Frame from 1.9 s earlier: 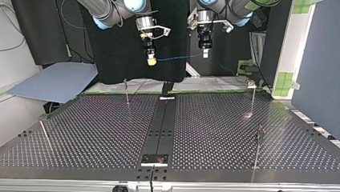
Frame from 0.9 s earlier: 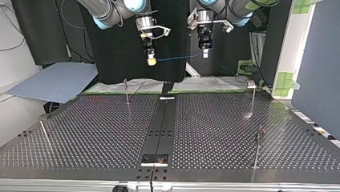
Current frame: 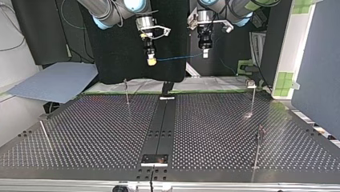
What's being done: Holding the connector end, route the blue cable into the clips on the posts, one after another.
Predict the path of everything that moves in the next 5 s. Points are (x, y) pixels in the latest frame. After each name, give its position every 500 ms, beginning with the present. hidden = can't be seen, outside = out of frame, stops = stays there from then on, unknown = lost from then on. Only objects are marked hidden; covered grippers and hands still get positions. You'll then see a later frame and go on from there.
blue cable: (199, 55) (199, 55) (199, 55) (199, 55) (199, 55) (198, 54) (198, 53) (200, 53) (204, 56) (208, 59) (212, 66)
robot's left gripper: (205, 55) (205, 55) (205, 55) (205, 55) (205, 55) (203, 54) (204, 52) (204, 53) (213, 55) (219, 62) (226, 72)
robot's right gripper: (152, 61) (152, 61) (152, 61) (152, 61) (152, 58) (152, 58) (152, 58) (157, 59) (163, 67) (165, 68) (168, 75)

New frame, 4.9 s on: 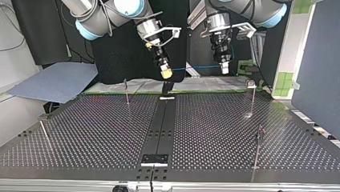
blue cable: (211, 65) (215, 72) (222, 77) (228, 82) (234, 87) (239, 92) (243, 95) (245, 98) (244, 100) (242, 103) (241, 106)
robot's left gripper: (225, 71) (235, 78) (248, 93) (262, 102) (270, 113) (277, 121) (281, 128) (283, 130) (280, 135) (280, 139) (277, 144)
robot's right gripper: (167, 73) (173, 85) (178, 91) (183, 98) (188, 105) (196, 111) (204, 116) (203, 120) (201, 121) (197, 125) (192, 127)

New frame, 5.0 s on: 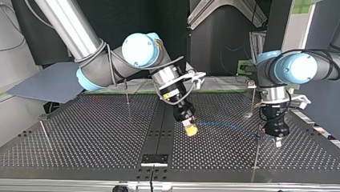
robot's left gripper: (277, 144) (279, 152) (285, 153) (284, 155) (282, 148) (280, 139) (272, 122) (271, 117) (266, 119) stops
robot's right gripper: (192, 127) (186, 128) (180, 136) (179, 143) stops

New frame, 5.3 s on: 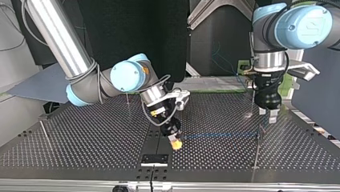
robot's left gripper: (267, 115) (261, 115) (249, 122) (239, 133) (235, 137) (236, 141) (240, 143) (239, 143) (237, 142) (222, 133) (202, 120)
robot's right gripper: (178, 140) (178, 140) (178, 139) (178, 139) (178, 140) (177, 140) (175, 140) (175, 140) (175, 140) (166, 132) (159, 121)

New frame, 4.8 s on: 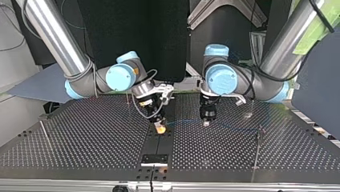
blue cable: (231, 108) (229, 105) (228, 104) (227, 102) (226, 100) (223, 97) (221, 95) (219, 93) (217, 92) (216, 92) (213, 93)
robot's left gripper: (206, 123) (201, 117) (192, 107) (186, 99) (183, 93) (178, 83) (170, 77) (163, 68) (160, 65) (157, 64) (150, 66)
robot's right gripper: (163, 126) (155, 115) (152, 108) (150, 102) (148, 85) (143, 80) (139, 74) (134, 66) (128, 61) (123, 65) (116, 67)

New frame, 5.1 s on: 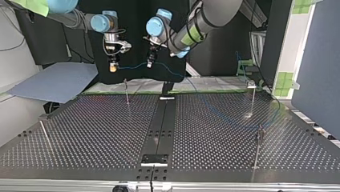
blue cable: (212, 93) (207, 95) (204, 97) (203, 99) (202, 99) (202, 100) (201, 102) (201, 103) stops
robot's left gripper: (149, 65) (146, 62) (141, 68) (137, 73) (139, 72) (136, 75) (135, 77) (133, 80) (136, 83) (135, 84) (136, 88)
robot's right gripper: (115, 68) (106, 69) (107, 69) (103, 71) (105, 72) (101, 73) (98, 76) (97, 77) (98, 78) (98, 79) (98, 82)

